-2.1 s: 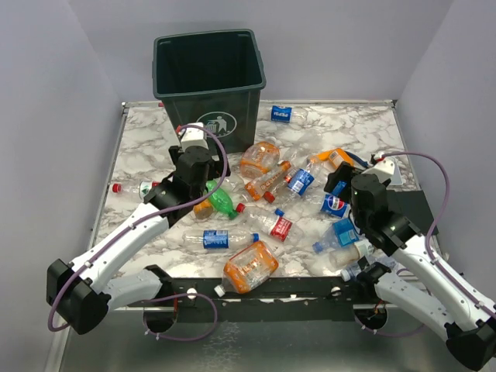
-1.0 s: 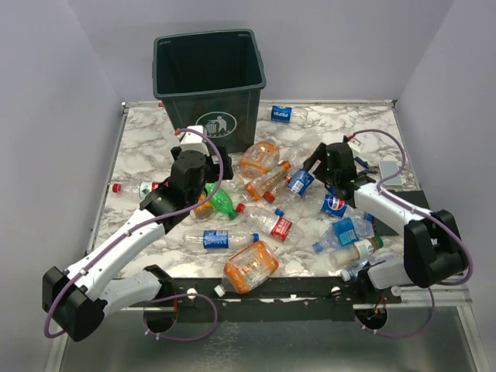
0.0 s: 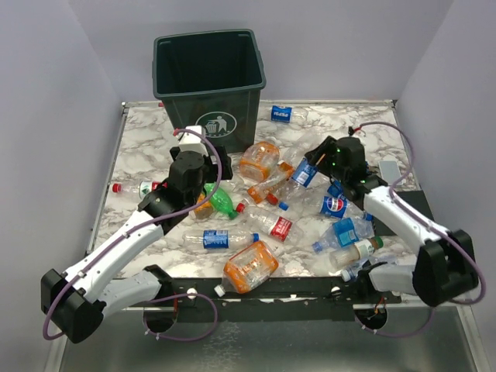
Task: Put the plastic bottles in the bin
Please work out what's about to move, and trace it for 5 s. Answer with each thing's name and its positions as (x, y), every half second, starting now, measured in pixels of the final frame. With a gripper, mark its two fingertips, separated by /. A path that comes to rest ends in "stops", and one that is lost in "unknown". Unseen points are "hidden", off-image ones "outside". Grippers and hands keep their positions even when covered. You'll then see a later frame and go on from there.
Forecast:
large Pepsi bottle: (305, 172) (305, 162) (304, 163) (303, 163) (302, 162) (295, 156) (298, 175) (305, 207) (301, 220) (301, 228) (302, 232)
robot's left gripper: (200, 159)/(229, 158) (232, 151)/(255, 158) (273, 172)/(281, 190) (275, 192)/(280, 211) (277, 200)/(278, 204) (276, 196)/(278, 201) (260, 189)/(263, 196) (270, 183)/(269, 191) (261, 202)/(258, 208) (263, 207)/(259, 213) (268, 208)/(264, 214)
robot's right gripper: (309, 154)/(322, 162) (315, 141)/(325, 140) (312, 146)/(315, 142) (314, 142)/(316, 137) (312, 144)/(315, 139) (308, 149)/(319, 140) (346, 148)/(370, 141) (316, 174)/(337, 164) (302, 209)/(318, 201) (298, 227)/(305, 216) (296, 239)/(301, 230)

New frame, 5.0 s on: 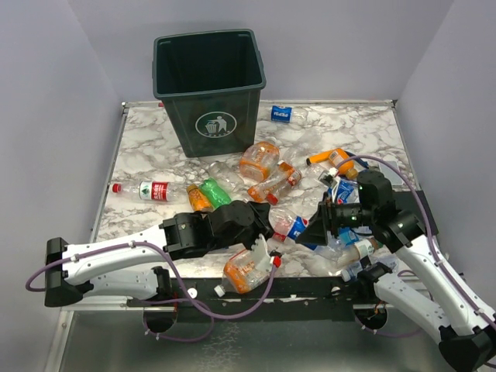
large Pepsi bottle: (301, 232) (306, 221) (313, 188) (311, 183) (308, 181) (303, 181) (295, 171) (272, 118) (233, 45) (227, 72) hidden
robot's left gripper: (268, 208)/(264, 214) (273, 192)/(262, 218) (267, 168)/(292, 197) (266, 135)/(281, 133) (283, 133)/(295, 139) (295, 141)/(299, 143) (293, 137)/(298, 140) (252, 73)/(261, 76) outside (189, 23)/(224, 20) (209, 48)/(245, 49)
robot's right gripper: (296, 239)/(301, 230) (298, 229)/(303, 224) (305, 191)/(311, 186) (305, 184)/(310, 178) (300, 184)/(304, 179) (298, 183)/(302, 177) (299, 182)/(311, 168) (338, 175)/(358, 163) (335, 184)/(354, 183) (341, 182)/(362, 184) (332, 167)/(357, 177)

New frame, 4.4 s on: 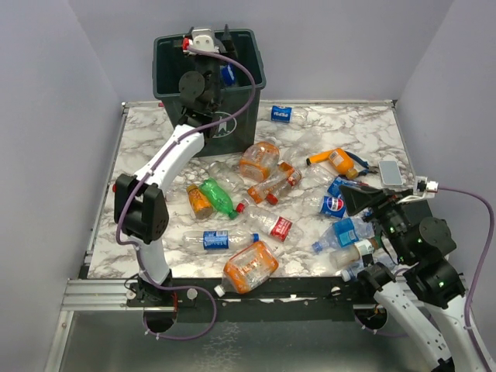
small orange juice bottle: (343, 163) (343, 163) (343, 163) (343, 163) (343, 163) (340, 163) (338, 164) (339, 159) (307, 159) (288, 186) (285, 193)
robot's left gripper: (192, 27)/(223, 24) (201, 29)/(239, 27) (222, 151)/(249, 156) (222, 164)/(248, 171) (225, 163)/(250, 171) (227, 163)/(251, 172) (228, 164)/(252, 173) (228, 164)/(252, 173) (214, 162)/(239, 165) (263, 148)/(279, 162) (288, 177)/(296, 188)
robot's right gripper: (342, 183)/(362, 184) (336, 166)/(361, 176) (339, 153)/(360, 166) (339, 156)/(361, 167) (333, 160)/(356, 169) (328, 162)/(344, 169) (329, 166)/(341, 172) (332, 166)/(341, 171) (316, 151)/(325, 151) (286, 204)/(290, 196) (287, 208)/(290, 199)

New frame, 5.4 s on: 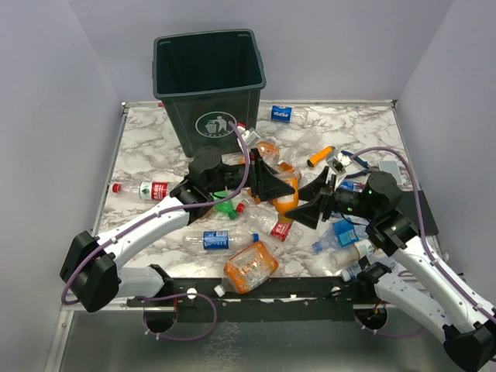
small orange juice bottle: (285, 196) (265, 154) (261, 152) (258, 150) (268, 154) (279, 167) (282, 176) (281, 173) (279, 168) (271, 144) (204, 43)
robot's left gripper: (290, 181)/(294, 188) (258, 142)/(259, 142) (250, 135)/(247, 134) (251, 138)/(248, 137) (238, 141)/(244, 141) (244, 137)/(267, 168) (266, 169)/(269, 204) (273, 165)/(278, 199) (278, 165)/(283, 186) (262, 132)/(276, 150) (183, 32)/(206, 30)
robot's right gripper: (286, 212)/(291, 195) (299, 182)/(306, 165) (284, 166)/(288, 155) (270, 156)/(273, 148) (274, 161)/(278, 156) (288, 169)/(296, 165) (291, 170)/(301, 167) (286, 170)/(295, 166) (281, 170)/(289, 166) (310, 160)/(334, 148) (319, 178)/(344, 175)

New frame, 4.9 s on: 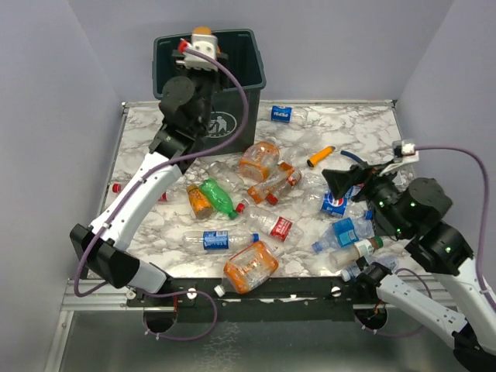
clear bottle with blue label and white cap: (332, 187) (332, 187) (332, 187) (332, 187) (332, 187) (332, 187) (330, 185) (329, 185) (328, 176) (311, 169) (297, 184)
small Pepsi bottle: (336, 206) (336, 206) (336, 206) (336, 206) (336, 206) (336, 206) (334, 209) (333, 215) stops
robot's left gripper: (198, 51)/(222, 53) (179, 38)/(204, 31) (183, 41)/(216, 34) (227, 113)/(260, 118) (219, 162)/(249, 163) (220, 170)/(249, 172) (222, 170)/(250, 172) (222, 171)/(250, 172) (222, 171)/(250, 172) (219, 166)/(247, 167) (250, 133)/(275, 148)
robot's right gripper: (324, 169)/(350, 165) (319, 183)/(343, 182) (318, 181)/(343, 180) (310, 181)/(338, 184) (329, 185)/(349, 202) (347, 174)/(357, 198) (340, 173)/(346, 196) (336, 177)/(341, 197) (333, 178)/(338, 191) (321, 142)/(332, 144) (294, 187)/(302, 175)

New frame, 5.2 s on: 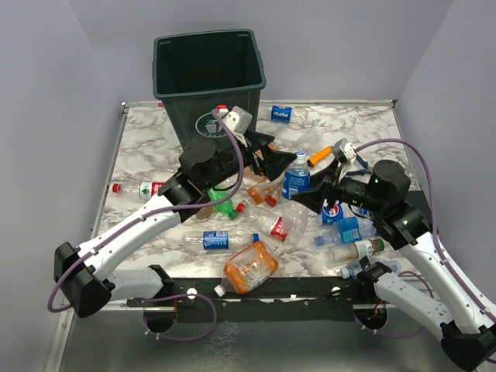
clear bottle with blue label and white cap: (295, 195) (296, 197) (297, 198) (293, 189) (265, 135) (209, 70) (188, 57) (197, 71) hidden hidden hidden
robot's left gripper: (275, 137)/(296, 153) (296, 154)/(308, 166) (301, 162)/(309, 169) (301, 159)/(305, 162) (246, 100)/(255, 102) (187, 41)/(200, 40) (159, 23)/(170, 20) (174, 47)/(185, 44) (190, 38)/(226, 34) (253, 122)/(284, 138) (236, 172)/(263, 186)
robot's right gripper: (293, 194)/(300, 181) (294, 196)/(300, 184) (294, 200)/(301, 187) (292, 200)/(304, 180) (319, 176)/(337, 159) (314, 180)/(334, 179) (316, 186)/(336, 186) (320, 190)/(343, 191) (322, 183)/(346, 184) (319, 182)/(344, 187) (307, 180)/(330, 191)

